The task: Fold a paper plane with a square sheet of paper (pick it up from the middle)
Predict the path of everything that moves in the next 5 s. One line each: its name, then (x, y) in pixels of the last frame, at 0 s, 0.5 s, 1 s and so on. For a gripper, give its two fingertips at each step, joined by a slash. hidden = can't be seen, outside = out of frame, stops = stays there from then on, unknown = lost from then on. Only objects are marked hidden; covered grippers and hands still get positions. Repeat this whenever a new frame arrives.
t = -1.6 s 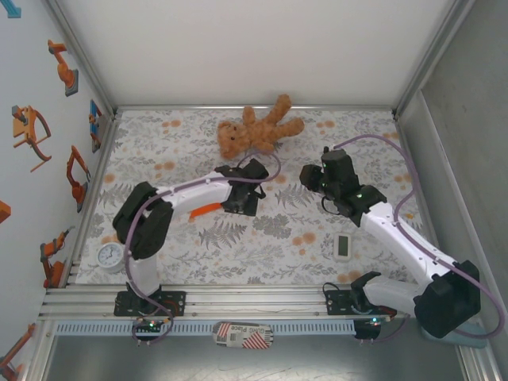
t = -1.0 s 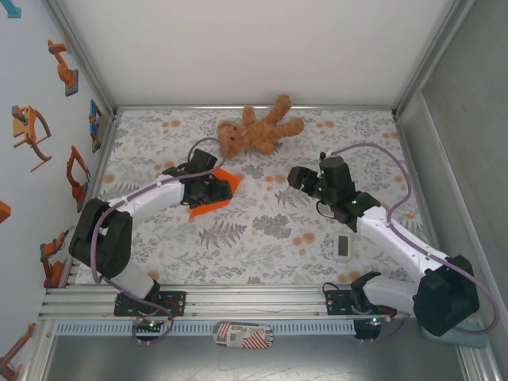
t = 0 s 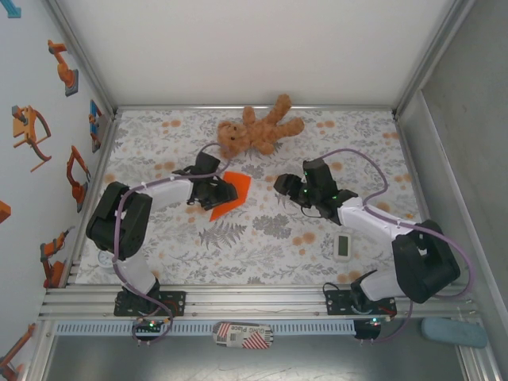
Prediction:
orange folded paper: (230, 193) (239, 197) (247, 201) (247, 201) (247, 201) (246, 201) (254, 194) (267, 194) (271, 197) stops
robot's left gripper: (221, 203)/(235, 199) (236, 213)/(243, 211) (236, 212)/(240, 210) (235, 212)/(239, 210) (235, 212)/(238, 210) (235, 212)/(238, 210) (233, 201)/(239, 199) (248, 200)/(262, 207) (259, 201)/(269, 212) (261, 206)/(269, 216) (264, 208)/(269, 214)
robot's right gripper: (277, 184)/(289, 191) (264, 203)/(273, 210) (260, 209)/(266, 214) (258, 208)/(262, 212) (252, 205)/(256, 210) (253, 205)/(254, 206) (260, 197)/(260, 197) (273, 196)/(273, 197) (276, 198)/(276, 198) stops

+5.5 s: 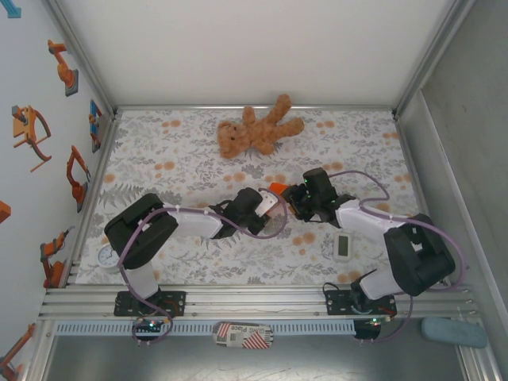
robot's right gripper: (283, 196)/(289, 206) (294, 196)/(301, 206) (297, 196)/(306, 205) (291, 200)/(302, 207) (283, 206)/(297, 214) stops

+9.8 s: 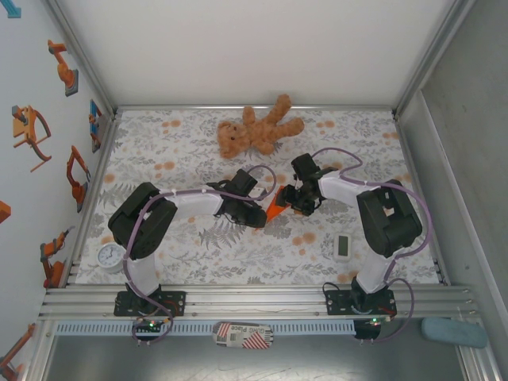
robot's left gripper: (260, 223)/(265, 225) (260, 223)/(263, 224) (258, 222)/(266, 224) (267, 209)/(270, 210) (269, 216)/(271, 216) stops
robot's right gripper: (279, 207)/(294, 213) (279, 207)/(294, 213) (279, 208)/(294, 214) (279, 208)/(295, 214) (279, 208)/(295, 214) (278, 208)/(295, 214) (279, 209)/(294, 214) (280, 210)/(295, 215) (280, 207)/(294, 211) (285, 199)/(293, 202) (277, 203)/(279, 203)

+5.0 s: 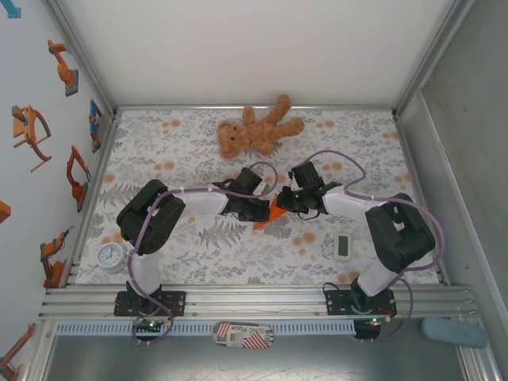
robot's left gripper: (268, 218)/(269, 218) (268, 218)/(269, 218) (268, 218)/(269, 218) (270, 210)/(271, 211) (269, 215)/(270, 215) (269, 217)/(269, 217) (269, 217)/(269, 217) (268, 216)/(269, 216) (269, 215)/(273, 215) (275, 209)/(279, 208) (274, 211)/(278, 211)
robot's right gripper: (277, 203)/(279, 204) (277, 206)/(278, 206) (279, 208)/(280, 208) (274, 209)/(274, 209) (273, 210)/(273, 210) (278, 199)/(287, 201) (284, 198)/(301, 203) (283, 201)/(298, 205) (287, 202)/(297, 205) stops

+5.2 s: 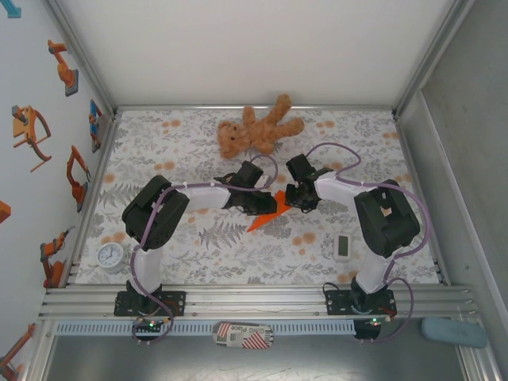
robot's left gripper: (274, 212)/(277, 212) (271, 214)/(273, 214) (272, 214)/(273, 214) (272, 214)/(273, 214) (273, 214)/(273, 214) (273, 214)/(274, 214) (274, 214)/(274, 214) (272, 215)/(273, 215) (271, 214)/(274, 214) (270, 218)/(272, 218) (266, 223)/(268, 222)
robot's right gripper: (289, 203)/(296, 205) (290, 203)/(296, 204) (288, 201)/(289, 202) (277, 207)/(277, 207) (281, 209)/(281, 209) (300, 200)/(300, 201) (300, 196)/(300, 196) (279, 205)/(279, 205) (274, 202)/(274, 202) stops

